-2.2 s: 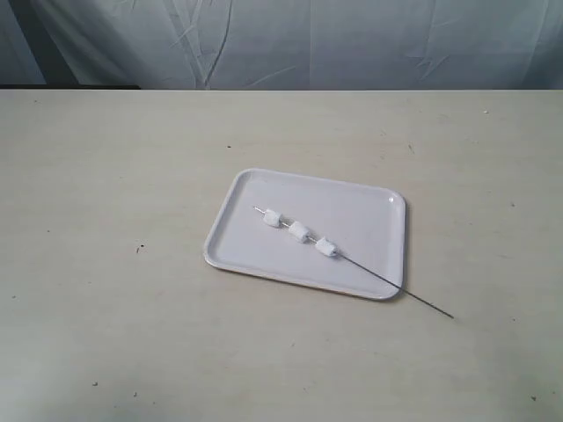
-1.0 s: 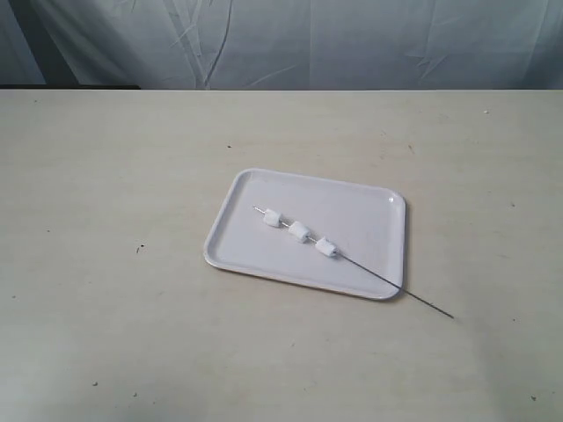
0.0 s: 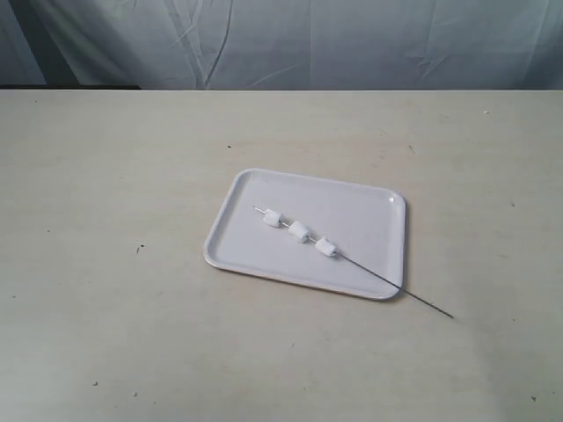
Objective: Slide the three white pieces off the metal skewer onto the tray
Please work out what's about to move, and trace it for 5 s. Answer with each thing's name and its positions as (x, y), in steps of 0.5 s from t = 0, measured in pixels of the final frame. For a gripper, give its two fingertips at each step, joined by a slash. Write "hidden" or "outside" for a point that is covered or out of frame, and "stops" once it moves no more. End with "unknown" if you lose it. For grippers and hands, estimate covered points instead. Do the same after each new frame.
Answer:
metal skewer: (353, 262) (353, 262) (353, 262) (353, 262) (353, 262) (353, 262) (353, 262) (354, 261) (351, 256) (325, 240) (318, 222)
white marshmallow piece: (273, 218) (273, 218) (273, 218) (273, 218) (273, 218) (273, 218) (273, 218) (274, 217) (275, 208) (263, 175) (267, 145)
white marshmallow piece: (299, 231) (299, 231) (299, 231) (299, 231) (299, 231) (299, 231) (299, 231) (300, 230) (300, 222) (282, 194) (282, 168)
white marshmallow piece: (326, 247) (326, 247) (326, 247) (326, 247) (326, 247) (326, 247) (326, 247) (327, 246) (326, 239) (302, 215) (298, 192)
robot's left gripper: outside outside outside (62, 163)/(83, 167) (99, 175)/(115, 179) (122, 208)/(142, 212) (131, 211)/(151, 212) (132, 203)/(152, 205) (135, 196)/(154, 196) (153, 182)/(166, 165) (237, 186)/(243, 165)
robot's right gripper: outside outside outside (463, 149)/(463, 149) (383, 223)/(414, 203) (368, 270)/(383, 254) (359, 276)/(372, 259) (366, 288)/(377, 270) (372, 286)/(373, 285) (319, 270)/(320, 269) (316, 233)/(317, 233)

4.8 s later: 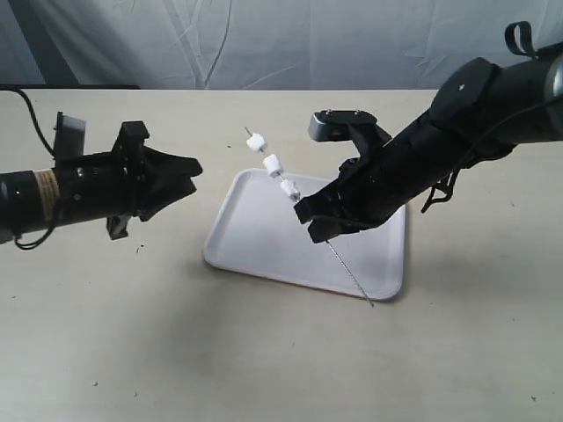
metal skewer: (311, 217) (329, 230) (322, 239) (324, 253) (325, 256) (325, 256) (325, 256) (325, 257) (325, 255) (333, 272) (382, 258)
white marshmallow piece: (256, 142) (282, 148) (265, 154) (258, 170) (257, 174) (256, 175) (256, 175) (255, 175) (256, 172) (246, 145) (245, 211)
white marshmallow piece: (273, 165) (296, 172) (281, 179) (276, 193) (275, 197) (274, 198) (274, 198) (274, 199) (275, 196) (280, 208) (335, 197)
white marshmallow piece: (289, 189) (311, 197) (299, 206) (296, 219) (296, 222) (296, 223) (296, 223) (296, 223) (297, 222) (303, 236) (354, 223)
robot's left gripper: (198, 185)/(206, 164) (250, 177)/(257, 157) (257, 176)/(264, 156) (258, 179)/(265, 159) (253, 190)/(261, 170) (255, 186)/(261, 169) (255, 185)/(261, 170) (256, 186)/(262, 171) (258, 182)/(261, 174) (252, 155)/(255, 148) (245, 201)/(260, 182)
robot's right gripper: (311, 234)/(312, 234) (328, 247)/(329, 247) (320, 253)/(321, 253) (324, 272)/(325, 272) (325, 274)/(326, 273) (325, 274)/(326, 274) (325, 274)/(326, 274) (325, 275)/(326, 275) (325, 275)/(327, 275) (330, 286)/(332, 286) (399, 275)/(401, 275)

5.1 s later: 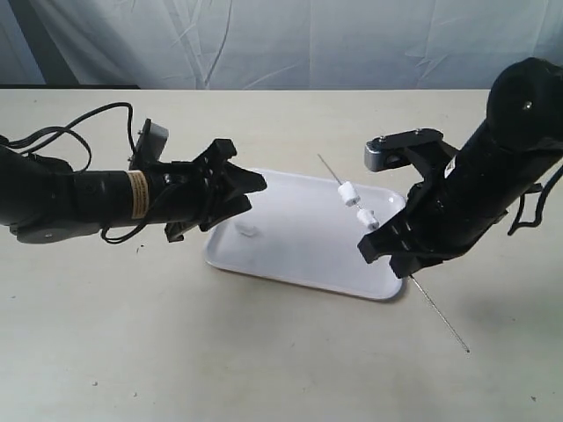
metal skewer: (393, 253) (342, 228) (323, 235) (315, 236) (315, 234) (315, 234) (315, 235) stops
white marshmallow piece: (245, 229) (237, 238) stops
white marshmallow piece: (348, 193) (308, 163) (289, 168) (281, 170) (281, 168) (281, 167) (281, 168) (281, 169) (280, 177) (279, 178) (265, 157)
white marshmallow piece: (367, 219) (323, 192) (303, 197) (295, 200) (296, 197) (296, 196) (295, 197) (294, 199) stops
robot's left gripper: (251, 202)/(267, 180) (270, 186)/(282, 162) (271, 181)/(282, 156) (274, 176)/(282, 157) (275, 174)/(282, 159) (277, 170)/(280, 163) (278, 166)/(278, 166) (274, 157)/(274, 156) (274, 175)/(281, 161) (278, 172)/(281, 168) (259, 147)/(260, 145)
robot's right gripper: (393, 271)/(394, 271) (340, 245)/(341, 245) (319, 253)/(320, 253) (313, 254)/(315, 254) (312, 252)/(313, 252) (311, 251)/(313, 251) (311, 252)/(313, 252) (309, 257)/(310, 257) stops

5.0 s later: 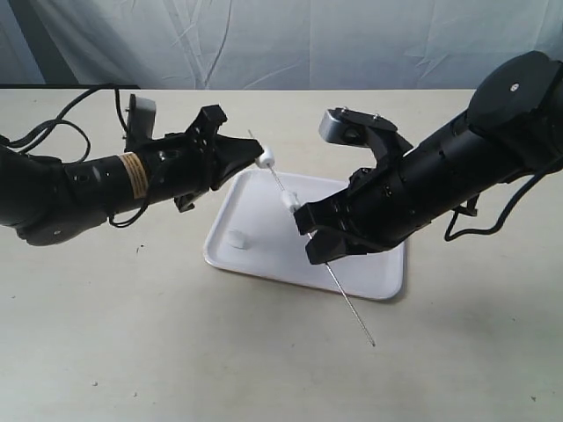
metal skewer: (311, 237) (376, 307) (352, 229) (327, 220) (302, 212) (287, 206) (285, 204) (284, 203) (322, 222) (415, 272) (380, 227)
white marshmallow piece: (265, 157) (233, 158) (277, 234) stops
white marshmallow piece: (290, 200) (337, 270) (334, 193) (311, 186) (288, 178) (273, 172) (271, 171) (269, 169) (261, 167) (244, 167) (258, 223)
robot's left gripper: (259, 147)/(260, 145) (231, 153)/(233, 151) (251, 187)/(264, 169) (268, 184)/(279, 166) (266, 179)/(277, 160) (268, 176)/(275, 163) (269, 175)/(275, 162) (270, 172)/(274, 165) (261, 156)/(263, 151) (230, 149)/(233, 146) (252, 211)/(264, 203)
robot's right gripper: (308, 259)/(309, 259) (376, 323)/(377, 323) (349, 248)/(350, 248) (312, 224)/(314, 224) (295, 227)/(296, 227) (286, 224)/(287, 225) (283, 223)/(284, 223) (282, 225)/(283, 225) (279, 227)/(280, 227) (413, 315)/(414, 315) (379, 229)/(380, 229)

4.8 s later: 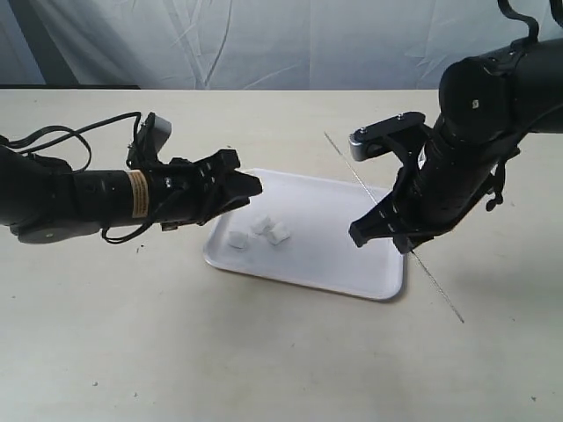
metal skewer: (394, 227) (363, 231) (362, 238) stops
robot's left gripper: (249, 196)/(263, 183) (277, 224)/(277, 224) (269, 227)/(269, 227) (181, 132)/(181, 132) (11, 81)/(11, 81) outside outside outside outside outside outside
robot's right gripper: (399, 249)/(400, 248) (367, 256)/(368, 255) (359, 258)/(379, 248) (381, 100)/(408, 85) (508, 88)/(542, 78) outside outside outside outside outside outside

